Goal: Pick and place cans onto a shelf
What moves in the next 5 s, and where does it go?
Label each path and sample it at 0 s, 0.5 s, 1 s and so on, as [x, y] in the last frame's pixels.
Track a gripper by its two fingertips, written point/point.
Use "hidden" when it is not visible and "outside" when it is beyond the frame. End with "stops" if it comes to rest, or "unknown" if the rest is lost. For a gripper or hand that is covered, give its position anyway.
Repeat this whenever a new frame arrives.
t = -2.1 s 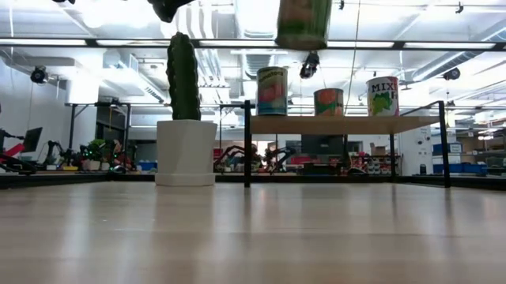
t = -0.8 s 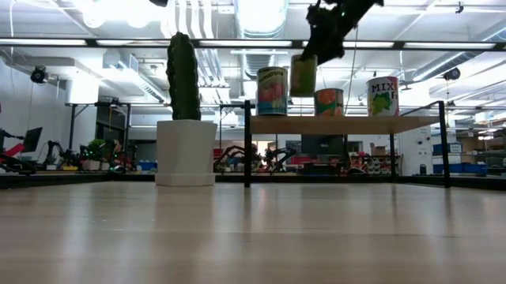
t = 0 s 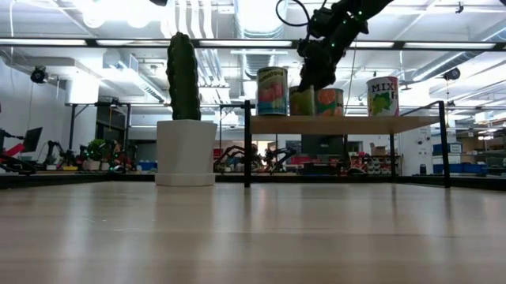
orange and green can: [329, 105] [329, 105] [329, 105] [329, 105] [333, 105] [339, 106] stops
robot's right gripper: [302, 87]/[306, 91] [307, 71]/[312, 77] [322, 63]/[323, 66] [327, 85]/[327, 85] [332, 95]/[332, 95] [342, 95]/[342, 95] [313, 67]/[313, 68] [298, 84]/[299, 84] [306, 77]/[306, 77] [319, 72]/[319, 73] [326, 85]/[326, 84]

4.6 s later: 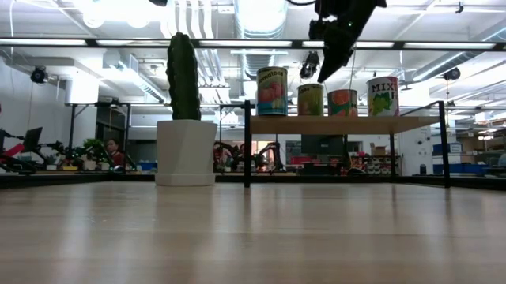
robot's right gripper: [320, 77]/[320, 77] [328, 83]/[328, 83] [320, 92]/[320, 92] [306, 75]/[306, 75] [298, 84]/[299, 85] [306, 74]/[306, 74] [324, 82]/[324, 82] [319, 86]/[319, 86] [315, 83]/[315, 83] [305, 85]/[305, 85] [295, 89]/[295, 89]

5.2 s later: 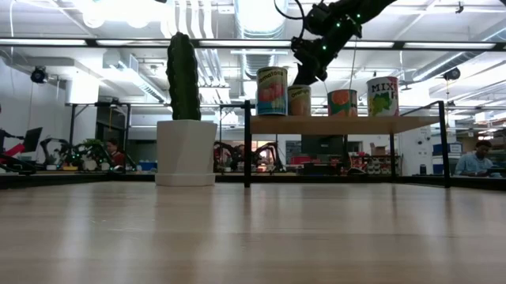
robot's right gripper: [294, 87]/[294, 87] [299, 80]/[299, 80] [299, 88]/[299, 88] [300, 87]/[300, 87] [300, 86]/[300, 86] [302, 75]/[302, 75] [303, 25]/[303, 25] [374, 39]/[374, 39] outside outside outside

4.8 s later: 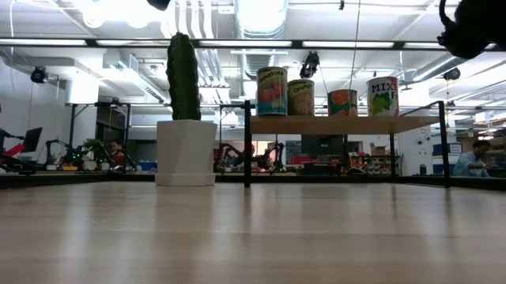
peaches can: hidden hidden hidden hidden [422, 69] [344, 68] [312, 77] [309, 86] [307, 90] stops
robot's right gripper: outside outside outside outside [407, 36]/[424, 55] [338, 41]/[339, 55] [315, 66]/[315, 73] [315, 72]/[315, 78] [309, 72]/[309, 78] stops

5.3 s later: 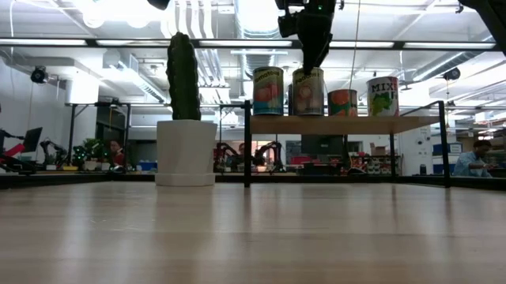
robot's left gripper: outside outside outside [220, 15]/[220, 15] [246, 53]/[246, 53] [252, 69]/[252, 69] [251, 70]/[251, 70] [251, 68]/[251, 68] [251, 68]/[251, 68] [251, 68]/[251, 68] [255, 71]/[255, 71]
robot's right gripper: [308, 75]/[309, 79] [306, 63]/[307, 67] [321, 42]/[322, 45] [312, 51]/[312, 51] [316, 76]/[316, 76] [309, 89]/[309, 89] [307, 84]/[307, 84] [306, 86]/[306, 86] [307, 86]/[307, 86] [307, 84]/[307, 84] [311, 67]/[311, 67]

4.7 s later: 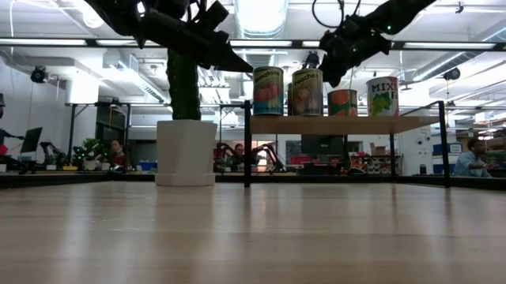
robot's left gripper: [251, 68]/[251, 68] [256, 76]/[256, 76] [256, 73]/[256, 73] [257, 69]/[257, 69] [244, 24]/[244, 24] [226, 1]/[226, 1] stops
robot's right gripper: [309, 76]/[309, 76] [310, 64]/[310, 64] [309, 64]/[309, 64] [309, 64]/[309, 64] [311, 17]/[311, 17] outside outside outside outside outside outside

